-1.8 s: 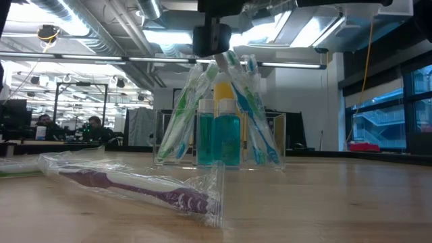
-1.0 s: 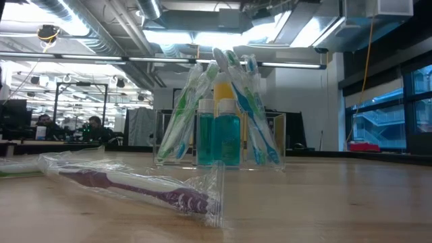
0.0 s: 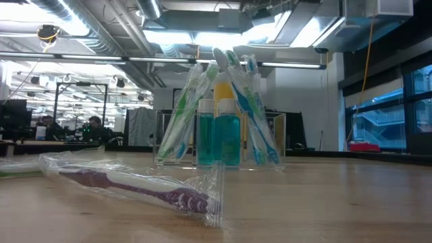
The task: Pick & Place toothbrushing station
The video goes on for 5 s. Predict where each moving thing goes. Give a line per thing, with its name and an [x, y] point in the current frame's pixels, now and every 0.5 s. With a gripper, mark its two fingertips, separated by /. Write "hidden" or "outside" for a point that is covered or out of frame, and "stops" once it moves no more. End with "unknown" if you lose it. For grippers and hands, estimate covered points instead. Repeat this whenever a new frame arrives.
wrapped purple toothbrush: hidden hidden hidden hidden hidden hidden hidden [177, 49] [182, 72] [181, 100] [182, 107]
robot's left gripper: outside outside outside outside outside outside outside [189, 22]/[189, 21] [196, 50]/[196, 49] [199, 76]/[200, 75] [197, 90]/[198, 87]

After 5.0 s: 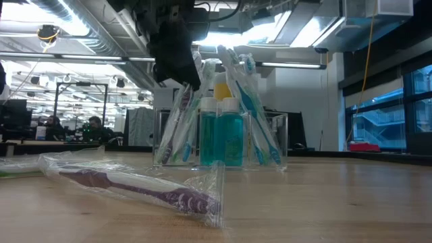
robot's left gripper: [197, 90]/[198, 87] [191, 94]/[194, 88] [187, 76]/[189, 65] [138, 22]/[135, 1] outside outside outside outside outside outside outside

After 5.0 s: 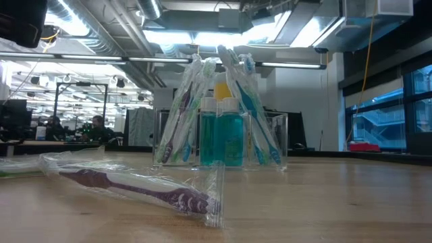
wrapped green toothbrush: [37, 166] [37, 166] [36, 165] [33, 165] [55, 59] hidden hidden hidden hidden hidden hidden

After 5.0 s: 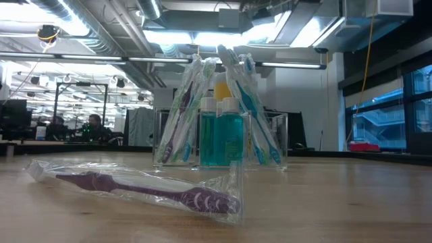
wrapped green toothbrush: hidden hidden hidden hidden hidden hidden [312, 14] [276, 23] [258, 55] [257, 97] [257, 101]
robot's left gripper: outside outside outside outside outside [151, 13]/[151, 9] [151, 13]/[151, 8] outside outside stops
robot's right gripper: outside outside outside outside outside outside outside [266, 13]/[266, 17] [250, 54]/[250, 56] [251, 94]/[252, 96] [249, 102]/[252, 107]

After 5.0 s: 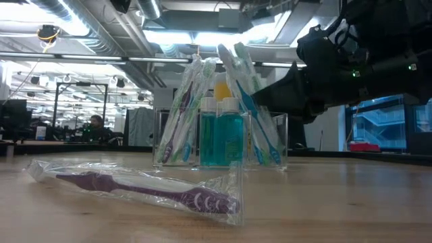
wrapped purple toothbrush: [138, 188] [138, 188] [138, 188] [138, 188] [138, 188] [138, 188] [138, 188] [138, 188] [138, 188] [138, 188] [135, 178]
robot's left gripper: outside outside outside outside outside [105, 32]/[80, 14] [101, 33]/[61, 7] [108, 90]/[36, 64] [106, 135]/[31, 124] [109, 167]/[39, 180] [98, 198]/[48, 216]
robot's right gripper: [249, 102]/[252, 107] [246, 95]/[252, 107] [249, 96]/[253, 106] [262, 84]/[266, 95] [275, 59]/[274, 74] [277, 56]/[275, 73] [277, 55]/[274, 72] [277, 54]/[275, 72] [278, 53]/[275, 71] [277, 33]/[270, 57] [291, 22]/[280, 48]

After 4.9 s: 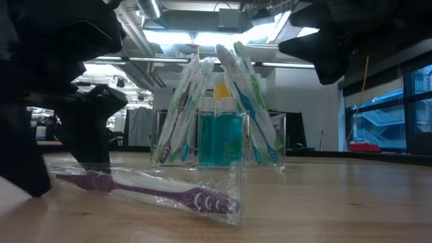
wrapped purple toothbrush: [138, 188] [123, 138] [108, 88] [154, 36] [256, 15] [285, 12] [294, 16] [303, 20] [306, 20] [308, 20] [309, 28]
robot's left gripper: [103, 195]/[42, 217] [67, 212]/[64, 213] [18, 135]/[15, 135] [96, 44]/[94, 45] [183, 1]/[181, 3] outside outside outside outside outside outside
robot's right gripper: [287, 26]/[277, 50] outside/[292, 24] outside/[309, 6] outside outside outside/[250, 10] outside/[250, 7] outside/[252, 2] outside [253, 3]/[252, 6] outside/[254, 1]

